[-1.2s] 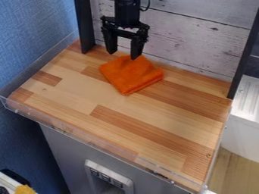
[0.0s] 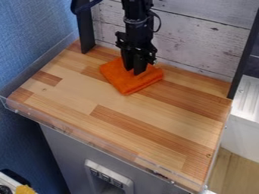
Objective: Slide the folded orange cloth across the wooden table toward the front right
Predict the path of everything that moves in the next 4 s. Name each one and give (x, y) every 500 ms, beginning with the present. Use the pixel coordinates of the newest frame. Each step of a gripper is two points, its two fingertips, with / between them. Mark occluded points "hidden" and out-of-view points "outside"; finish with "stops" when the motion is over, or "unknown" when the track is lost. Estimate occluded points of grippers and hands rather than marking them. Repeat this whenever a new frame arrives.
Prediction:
folded orange cloth: (131, 73) (131, 73) (131, 73) (131, 73) (133, 76) (139, 83) (145, 90) (151, 102) (154, 111)
black robot gripper: (128, 70)/(137, 75) (136, 68)/(140, 71) (142, 75)/(146, 77) (142, 79)/(146, 81) (145, 85)/(149, 87) (154, 93)/(158, 95) (162, 101)/(166, 102) (170, 111)/(175, 113) (174, 119)/(179, 121)

